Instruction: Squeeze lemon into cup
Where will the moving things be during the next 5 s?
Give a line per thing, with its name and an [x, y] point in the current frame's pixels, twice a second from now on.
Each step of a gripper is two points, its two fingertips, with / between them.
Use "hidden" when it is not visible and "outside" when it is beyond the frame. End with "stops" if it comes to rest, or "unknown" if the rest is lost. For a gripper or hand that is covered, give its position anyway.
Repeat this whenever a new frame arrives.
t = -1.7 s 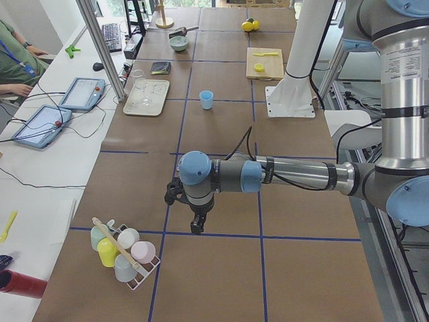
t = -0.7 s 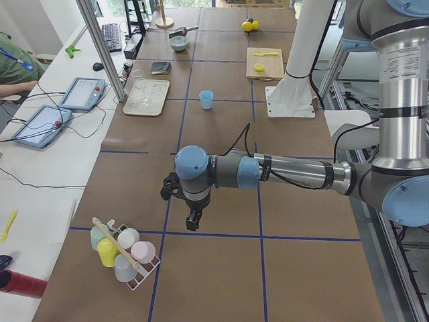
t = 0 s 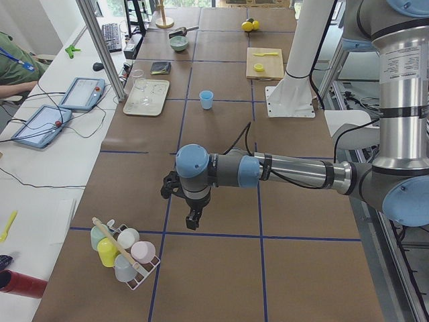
robot's left gripper: [196, 226]/[205, 203] [193, 222]/[203, 199] [192, 218]/[202, 196] stops
robot's right gripper: outside [216, 3]/outside [218, 15]/[216, 10] [227, 25]/[226, 20] [237, 40]/[237, 34] [249, 56]/[250, 49] [254, 66]/[253, 59] [257, 70]/[256, 62] [258, 71]/[257, 63] stops

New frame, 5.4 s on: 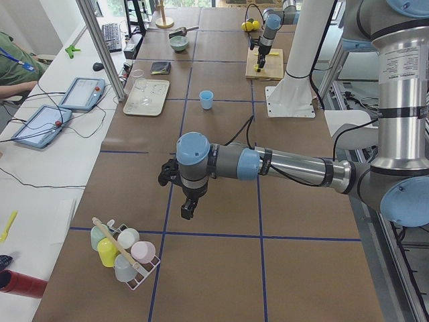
yellow lemon slice: [259, 66] [258, 66] [256, 66] [251, 64] [246, 61] [233, 67] [220, 74] [210, 82] [202, 89] [204, 89] hidden
robot's right gripper: [257, 72]/[257, 67] [257, 71]/[256, 66] [255, 67]/[254, 65] [251, 62]/[251, 60] [245, 63]/[245, 60] [229, 69]/[230, 67] [210, 78]/[211, 75] [199, 88]/[200, 85] [201, 90]/[202, 87] [202, 92]/[204, 88] [203, 94]/[206, 84]

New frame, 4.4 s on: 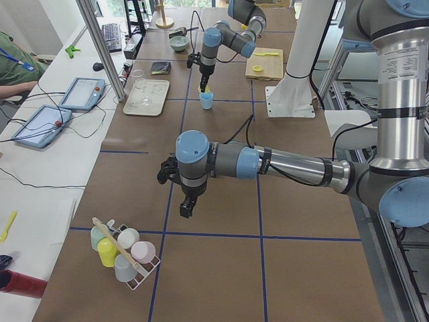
robot's left gripper: [189, 214]/[200, 192] [189, 214]/[200, 193] [189, 215]/[200, 193] [182, 207]/[194, 186] [161, 186]/[177, 169] [147, 179]/[166, 164] [156, 167]/[172, 152] [166, 166]/[175, 152] [178, 167]/[183, 157] [183, 173]/[187, 163] [185, 175]/[188, 165]
robot's right gripper: [202, 91]/[203, 88] [203, 94]/[206, 84] [200, 88]/[202, 78] [188, 63]/[188, 54] [186, 31]/[183, 24] [201, 10]/[198, 4] [213, 3]/outside [215, 3]/outside stops

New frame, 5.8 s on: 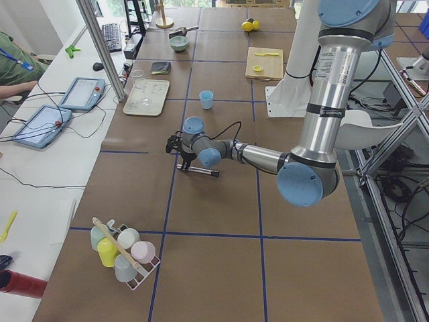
steel muddler with black tip: [198, 170] [190, 151] [182, 132] [179, 113] [182, 95] [190, 83] [202, 76] [203, 71] [199, 70] [201, 74] [203, 79]
robot's left gripper: [185, 172]/[187, 168] [184, 161]/[186, 157] [171, 133]/[174, 130] [164, 103]/[168, 100] [177, 73]/[182, 72] [191, 59]/[196, 58] [201, 64]/[206, 63] [199, 64]/[204, 62] [192, 59]/[197, 58] [193, 66]/[197, 65] [197, 70]/[201, 68]

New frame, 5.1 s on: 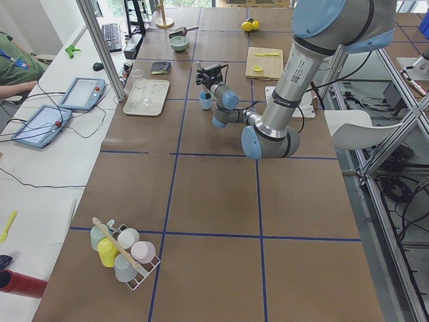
steel muddler with black tip: [203, 80] [201, 78] [199, 76] [199, 79] [200, 85] [195, 77] [190, 67] [189, 85] [189, 107] [189, 129] [193, 142]
robot's left gripper: [198, 72]/[202, 70] [198, 76]/[203, 74] [194, 68]/[198, 67] [192, 69]/[197, 68] [194, 78]/[198, 76] [193, 70]/[197, 69] [183, 56]/[188, 55] [174, 61]/[179, 59] [171, 86]/[176, 84] [175, 127]/[178, 124] [180, 146]/[181, 142]

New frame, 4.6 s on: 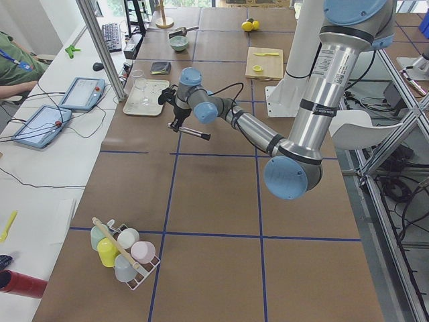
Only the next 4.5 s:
steel muddler with black tip: [189, 131] [193, 143] [197, 153] [198, 159] [200, 165] [201, 169] [201, 169] hidden hidden hidden
robot's left gripper: [175, 131]/[178, 127] [181, 148]/[182, 144] [186, 159]/[186, 155] [188, 170]/[189, 166] [188, 171]/[189, 166] [185, 172]/[190, 159] [164, 182]/[174, 169] [148, 211]/[163, 194] [175, 235]/[185, 212] [188, 234]/[195, 210]

